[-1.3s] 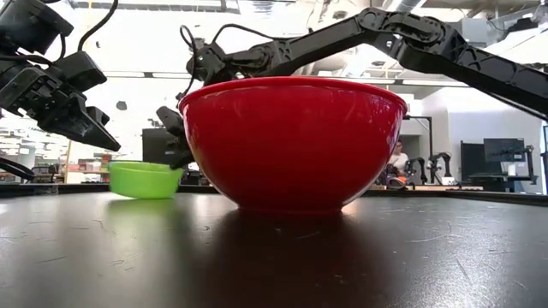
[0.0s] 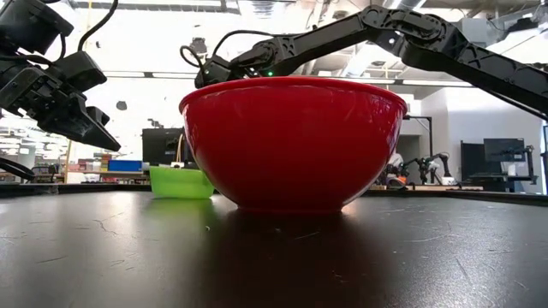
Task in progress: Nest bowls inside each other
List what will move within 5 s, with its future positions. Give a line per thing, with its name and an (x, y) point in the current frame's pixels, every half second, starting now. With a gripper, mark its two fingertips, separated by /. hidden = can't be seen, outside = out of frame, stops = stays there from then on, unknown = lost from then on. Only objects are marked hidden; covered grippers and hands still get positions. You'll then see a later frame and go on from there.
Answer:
small green bowl: (182, 182) hidden (284, 12) (296, 17) (293, 85) hidden hidden hidden hidden hidden hidden
right gripper: (208, 175)/(204, 173) (236, 131)/(231, 129) (293, 52)/(287, 50) outside (329, 104)/(323, 101) (325, 144)/(317, 141) (327, 156)/(312, 153) (330, 134)/(317, 132) (334, 104)/(324, 102) (359, 50)/(356, 46) (377, 86)/(374, 83)

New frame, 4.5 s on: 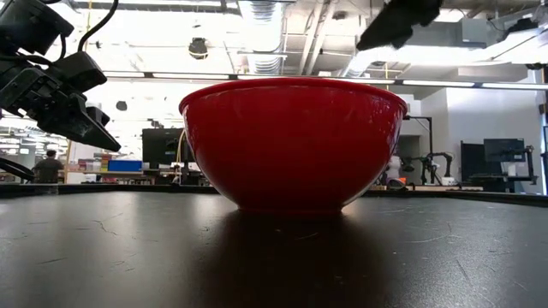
right gripper: (359, 50)/(356, 46) (377, 86)/(374, 83) (391, 91)/(391, 85) (405, 97)/(408, 88) (413, 88)/(417, 76) (416, 111)/(420, 101) (419, 121)/(422, 111) stops

